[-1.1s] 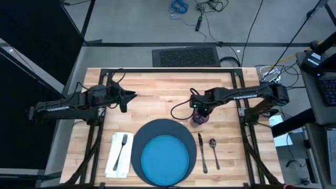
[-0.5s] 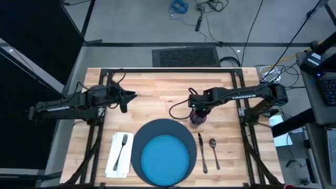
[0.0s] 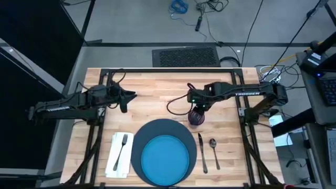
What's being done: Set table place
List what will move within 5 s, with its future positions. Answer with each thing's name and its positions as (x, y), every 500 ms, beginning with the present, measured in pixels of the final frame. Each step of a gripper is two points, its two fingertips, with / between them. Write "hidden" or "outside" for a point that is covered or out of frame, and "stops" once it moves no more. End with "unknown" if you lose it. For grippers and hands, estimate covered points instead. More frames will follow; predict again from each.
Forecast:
left gripper: (136, 92)/(138, 95) (134, 89)/(135, 92) (132, 86)/(133, 90) (130, 85)/(131, 89) (130, 86)/(131, 90) (132, 89)/(133, 93) (131, 92)/(132, 96) (133, 95)/(134, 99) (133, 96)/(134, 100) (134, 99)/(135, 102) (136, 104)/(136, 108)
right gripper: (196, 111)/(197, 115) (202, 119)/(204, 124) (208, 127)/(210, 132) (210, 126)/(212, 130) (206, 109)/(206, 113) (205, 114)/(206, 117) (206, 120)/(207, 123) (205, 123)/(206, 126) (205, 122)/(206, 125) stops

